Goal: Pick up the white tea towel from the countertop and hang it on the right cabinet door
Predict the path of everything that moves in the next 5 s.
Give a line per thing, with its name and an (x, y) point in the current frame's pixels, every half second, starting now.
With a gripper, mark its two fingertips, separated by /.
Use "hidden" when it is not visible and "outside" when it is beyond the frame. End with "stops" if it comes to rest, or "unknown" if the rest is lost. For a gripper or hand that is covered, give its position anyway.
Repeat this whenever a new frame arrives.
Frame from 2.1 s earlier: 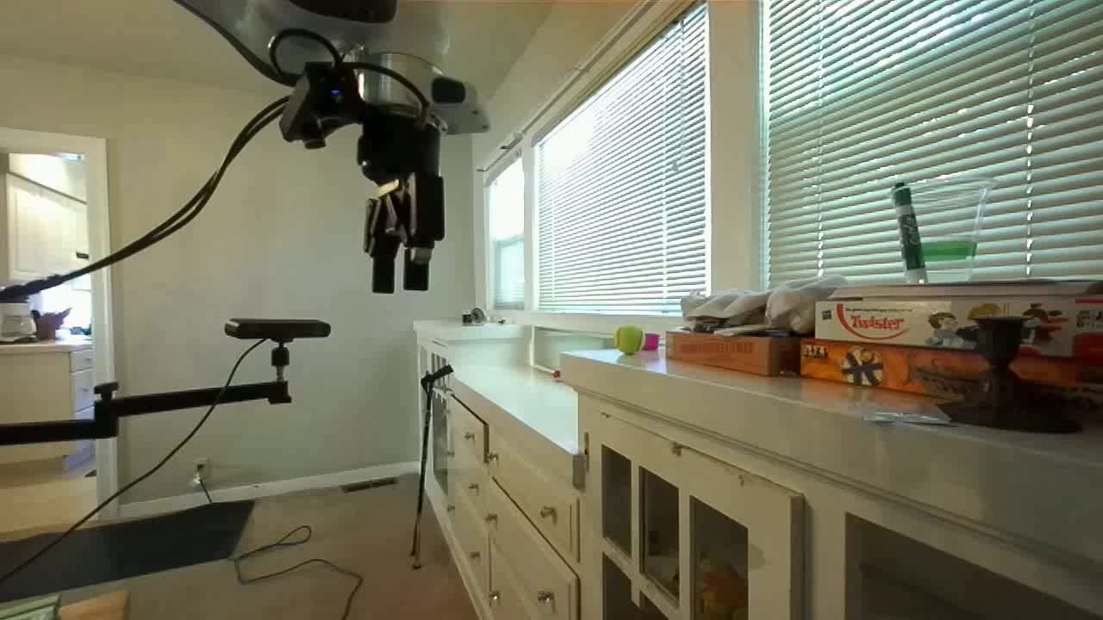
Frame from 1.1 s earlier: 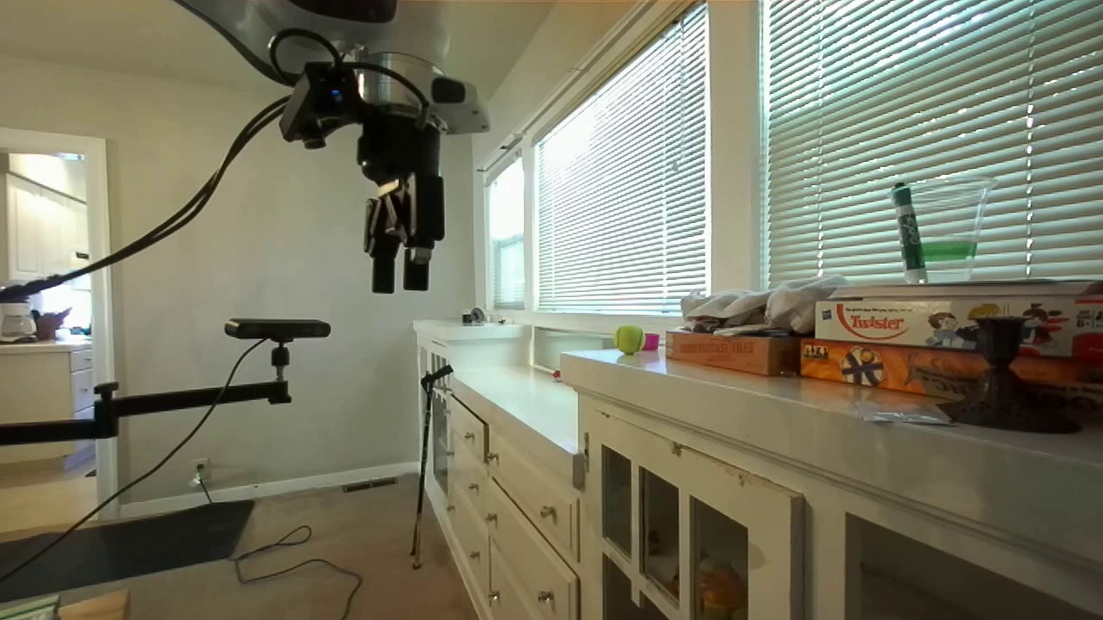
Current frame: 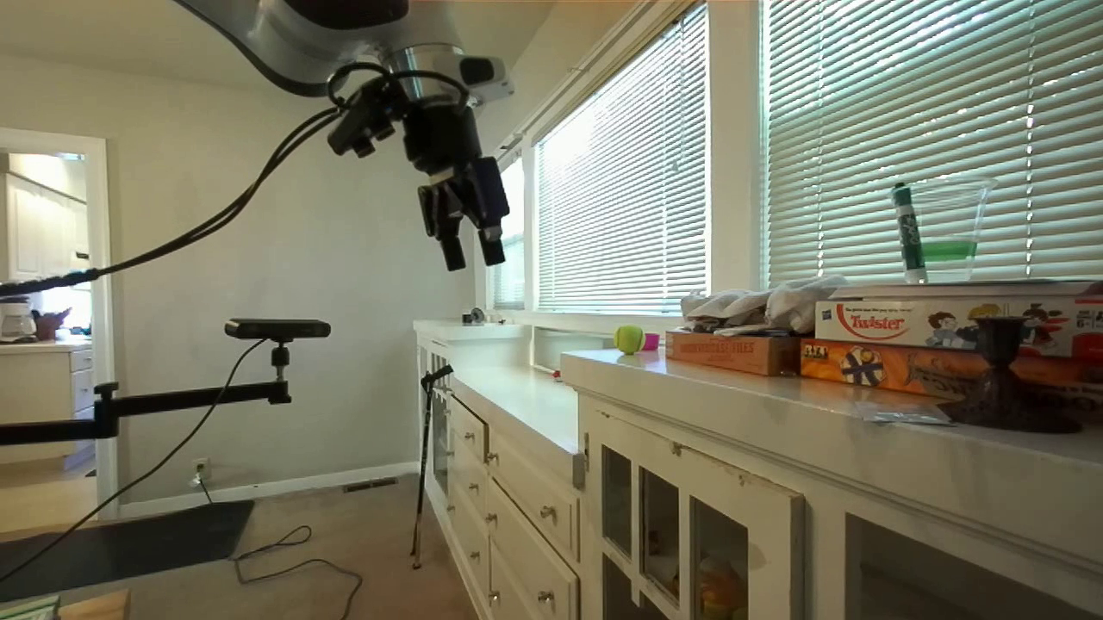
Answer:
gripper: (496, 264)/(460, 270) (568, 231)/(528, 239) (630, 212)/(587, 222) (671, 220)/(627, 228) (687, 224)/(643, 232) (713, 239)/(667, 245) (755, 250)/(706, 257) (792, 263)/(740, 272) (806, 278)/(753, 287) (808, 296)/(760, 303) (803, 291)/(783, 294)

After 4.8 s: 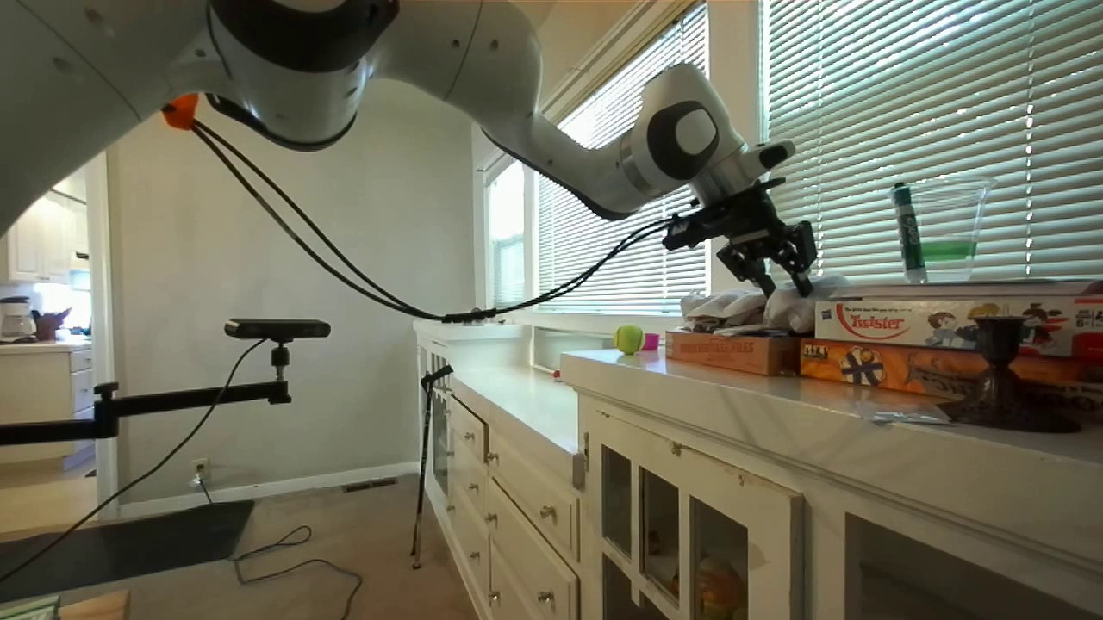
white patterned tea towel: (769, 307) (769, 306) (777, 294) (760, 256) (767, 232) (757, 234) (717, 223) (673, 237) (627, 267) (628, 289) (639, 306)
gripper: (807, 292)/(775, 297) (795, 291)/(792, 291) (794, 252)/(791, 252) (767, 153)/(764, 154) (750, 76)/(747, 78) (746, 81)/(743, 83) (699, 45)/(696, 47) (639, 67)/(637, 68) (629, 98)/(626, 99) (631, 117)/(629, 118) (648, 125)/(646, 126)

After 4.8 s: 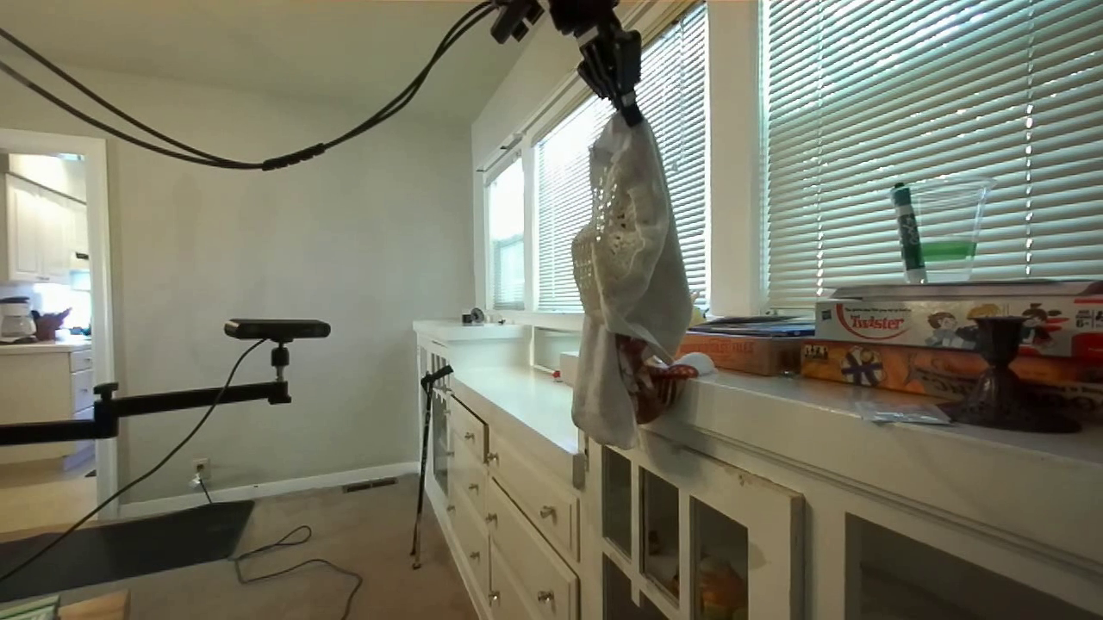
white patterned tea towel: (629, 294) (655, 324) (730, 363) (756, 369) (748, 356) hidden hidden hidden hidden hidden hidden
gripper: (636, 122)/(634, 123) (675, 113)/(674, 114) (709, 82)/(708, 85) (718, 61)/(718, 64) (792, 43)/(792, 46) outside outside stops

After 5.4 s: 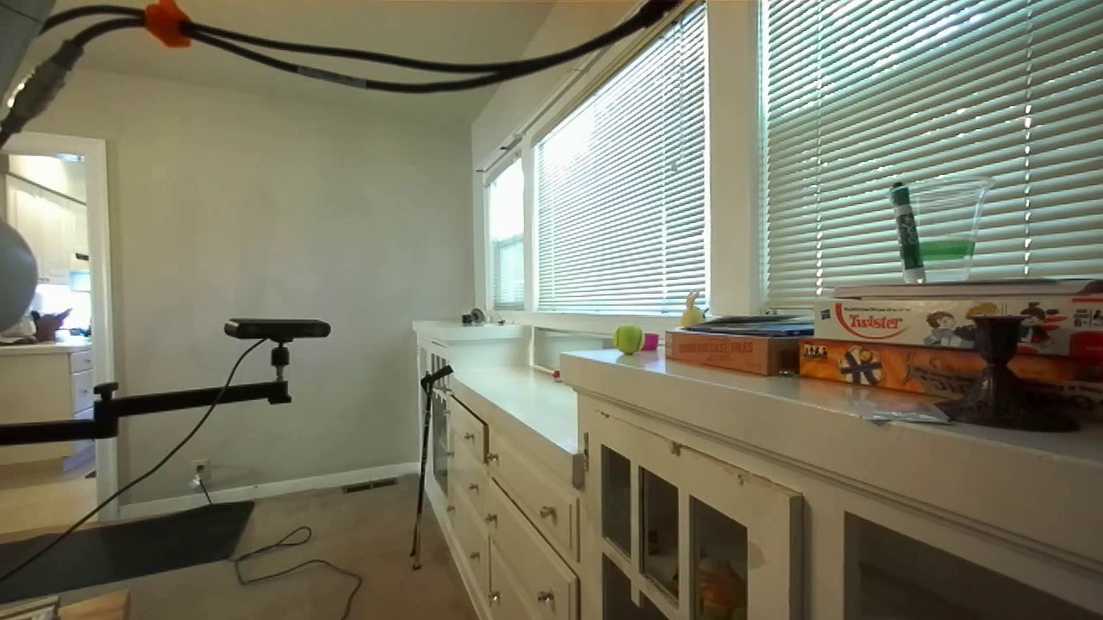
gripper: outside outside outside outside outside outside outside outside outside/(922, 17) (893, 45)/(802, 102) (829, 120)/(741, 144)

